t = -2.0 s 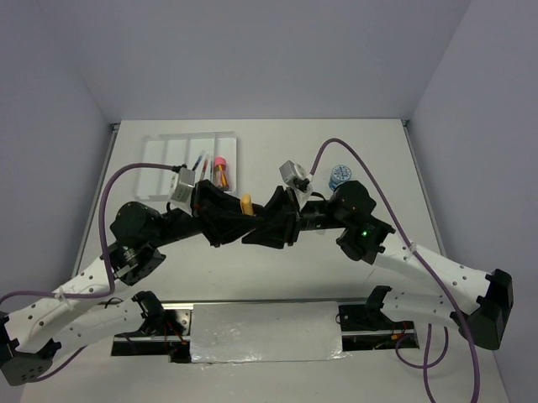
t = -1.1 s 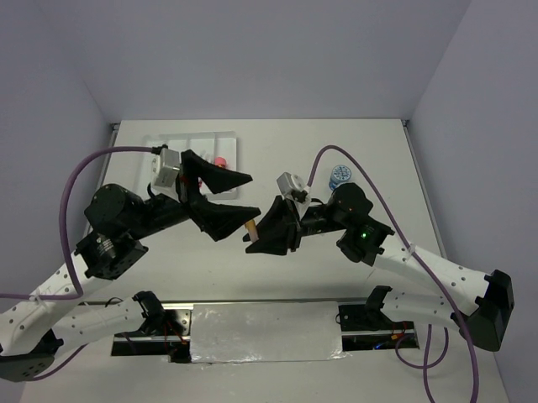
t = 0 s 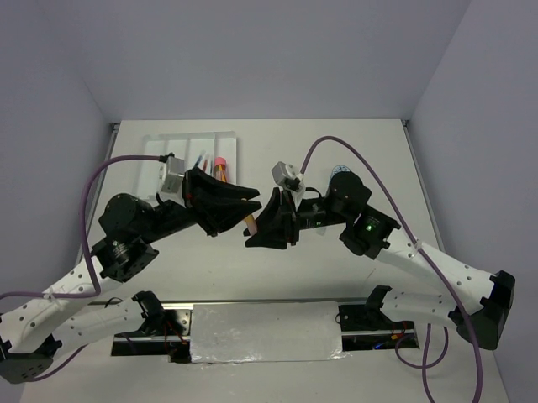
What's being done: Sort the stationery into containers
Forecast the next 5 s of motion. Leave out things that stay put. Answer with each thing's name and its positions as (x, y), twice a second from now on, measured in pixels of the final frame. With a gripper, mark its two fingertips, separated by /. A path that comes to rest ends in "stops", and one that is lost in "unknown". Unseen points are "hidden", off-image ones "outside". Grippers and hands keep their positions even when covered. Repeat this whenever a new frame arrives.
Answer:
orange highlighter: (249, 220) (243, 211) (238, 204) (236, 197) (238, 189) (234, 181) (198, 158) (186, 161) (178, 167) stops
robot's left gripper: (261, 195)/(263, 206) (254, 185)/(257, 194) (248, 180)/(252, 187) (238, 184)/(249, 196) (239, 186)/(254, 203) (245, 185)/(251, 190) (199, 153)/(209, 151) (184, 150)/(192, 149) (168, 162)/(176, 162) (157, 150)/(183, 147) (153, 170)/(185, 164)
robot's right gripper: (244, 240)/(243, 231) (237, 231)/(236, 223) (236, 223)/(235, 216) (235, 212)/(234, 203) (237, 218)/(236, 209) (232, 211)/(232, 202) (256, 207)/(267, 190) (275, 203)/(293, 185) (274, 206)/(291, 188) (273, 205)/(291, 190) (303, 203)/(331, 207)

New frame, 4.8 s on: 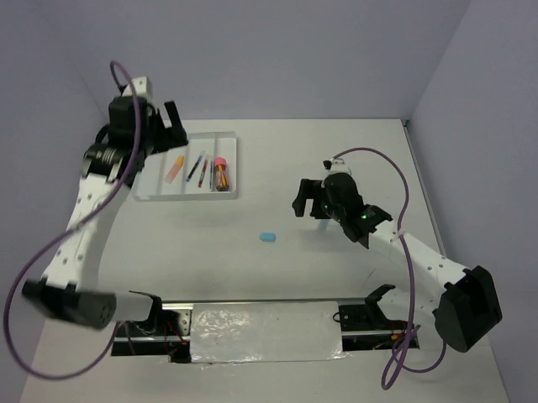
blue highlighter: (324, 221) (324, 221) (324, 221) (323, 221) (322, 218) (345, 220) (346, 225) (346, 226) (330, 232) (294, 245) (273, 251)
blue highlighter cap: (267, 238) (267, 238) (267, 238) (267, 238) (267, 238) hidden hidden hidden hidden (260, 187) (262, 204)
robot's left gripper: (151, 140)/(184, 132) (167, 212)/(197, 210) (167, 210)/(198, 209) (167, 210)/(198, 209) (236, 216)/(261, 231) (262, 222)/(273, 243) (263, 227)/(271, 247) (264, 233)/(268, 244) (262, 223)/(267, 230) (249, 198)/(256, 196) (263, 203)/(262, 204)
robot's right gripper: (294, 203)/(320, 204) (312, 208)/(337, 216) (318, 215)/(333, 221) (320, 219)/(321, 219) (316, 202)/(323, 203) (344, 220)/(351, 221) (341, 225)/(348, 224) (341, 223)/(348, 222) (326, 229)/(332, 228) (281, 257)/(282, 254) (271, 262)/(269, 257)

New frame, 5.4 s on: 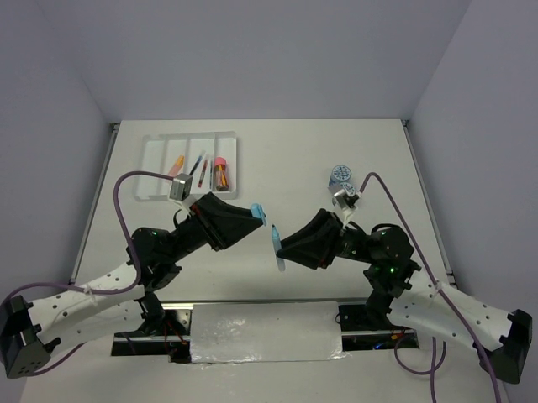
blue highlighter: (278, 248) (272, 247) (269, 247) (271, 244) (272, 246) (273, 246) (274, 243) (276, 239) (273, 235) (272, 238) (270, 242)
blue highlighter cap: (259, 214) (260, 211) (261, 210) (263, 213) (265, 218) (268, 223) (270, 221) (270, 218) (269, 215) (267, 220) (266, 225)
robot's left gripper: (263, 214)/(260, 219) (265, 210)/(265, 216) (265, 210)/(265, 216) (267, 213)/(267, 220) (268, 216)/(269, 224) (271, 225)/(270, 235) (276, 220)/(276, 230) (277, 219)/(278, 230) (280, 223)/(281, 249) (271, 223)/(274, 254) (269, 221)/(273, 245)
robot's right gripper: (276, 250)/(274, 244) (267, 250)/(267, 245) (266, 246)/(267, 241) (267, 245)/(268, 240) (270, 248)/(270, 242) (272, 249)/(271, 242) (270, 244)/(269, 237) (271, 240)/(271, 233) (271, 236)/(270, 228) (269, 241)/(268, 232) (269, 249)/(268, 240)

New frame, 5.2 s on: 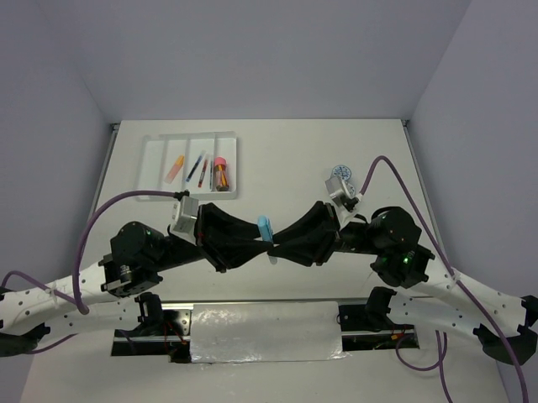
blue highlighter: (269, 243) (273, 239) (273, 233) (276, 232) (270, 235) (265, 236) (263, 233) (258, 231) (254, 232) (213, 200) (166, 160)
blue highlighter cap: (265, 228) (271, 229) (272, 224) (275, 222) (268, 225) (262, 226) (259, 222) (251, 220) (248, 219) (209, 187) (163, 148)
robot's left gripper: (271, 230)/(272, 242) (276, 232)/(277, 245) (276, 226)/(278, 239) (272, 214)/(279, 250) (252, 195)/(259, 233) (275, 210)/(280, 229) (270, 210)/(273, 223) (263, 218)/(263, 230) (267, 213)/(273, 220) (208, 171)/(219, 172) (167, 148)/(176, 146)
robot's right gripper: (267, 248)/(266, 239) (264, 257)/(262, 236) (255, 251)/(255, 241) (257, 250)/(258, 240) (252, 261)/(251, 251) (250, 258)/(250, 248) (244, 249)/(243, 238) (246, 251)/(246, 240) (245, 258)/(245, 239) (267, 230)/(284, 203) (284, 232)/(303, 211)

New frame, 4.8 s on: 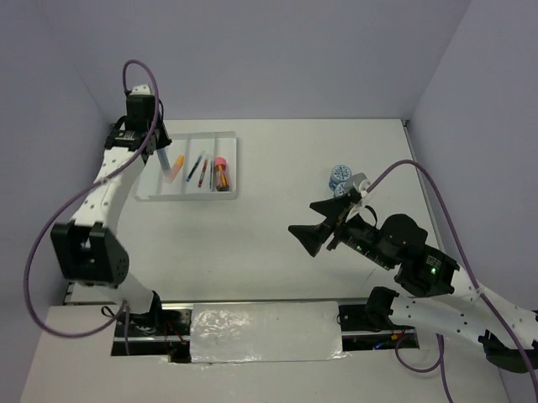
blue highlighter: (163, 158) (172, 164) (177, 169) (177, 173) stops
blue highlighter cap: (160, 146) (171, 153) (178, 159) (177, 163) hidden (177, 164) stops
blue jar with patterned lid: (344, 196) (344, 196) (344, 196) (344, 196) (344, 196) (344, 196) (341, 196) (316, 211) (291, 226) stops
robot's left gripper: (155, 140)/(165, 138) (173, 144)/(182, 144) (169, 153)/(184, 153) (161, 145)/(188, 142) (211, 166)/(242, 164) (217, 210)/(247, 213) (216, 213)/(245, 216) (233, 218)/(258, 229) (262, 214)/(279, 241) (277, 216)/(290, 246) (288, 216)/(297, 240)
robot's right gripper: (286, 225)/(307, 203) (283, 247)/(299, 224) (285, 251)/(299, 225) (292, 220)/(319, 207) (339, 196)/(367, 201) (334, 190)/(361, 193) (334, 192)/(353, 194) (287, 206)/(306, 202) (285, 225)/(303, 217) stops

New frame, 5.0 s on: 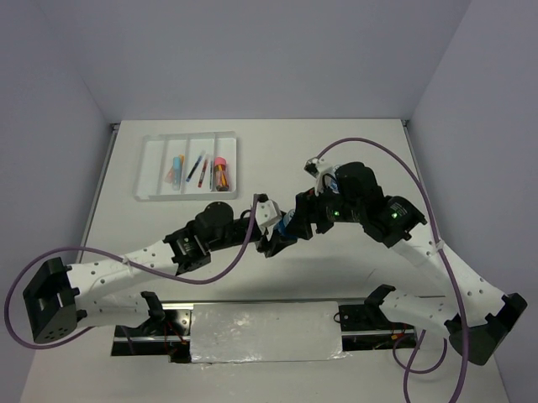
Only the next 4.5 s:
blue jar with patterned lid: (288, 224) (285, 222) (283, 222) (282, 223) (282, 223) (283, 223) (284, 224) (279, 229) (274, 234) (273, 237)
robot's left gripper: (287, 216)/(297, 240) (288, 218)/(298, 242) (285, 217)/(296, 241) (284, 228)/(295, 247) (278, 237)/(287, 236) (293, 243)/(300, 238) (297, 245)/(302, 241) (296, 246)/(301, 243) (244, 191)/(259, 193) (261, 219)/(269, 226)
robot's right gripper: (284, 229)/(299, 219) (282, 228)/(296, 217) (279, 228)/(294, 214) (294, 226)/(311, 201) (293, 235)/(307, 201) (286, 245)/(296, 206) (281, 245)/(287, 212) (279, 250)/(284, 216) (274, 251)/(279, 218) (276, 258)/(279, 223)

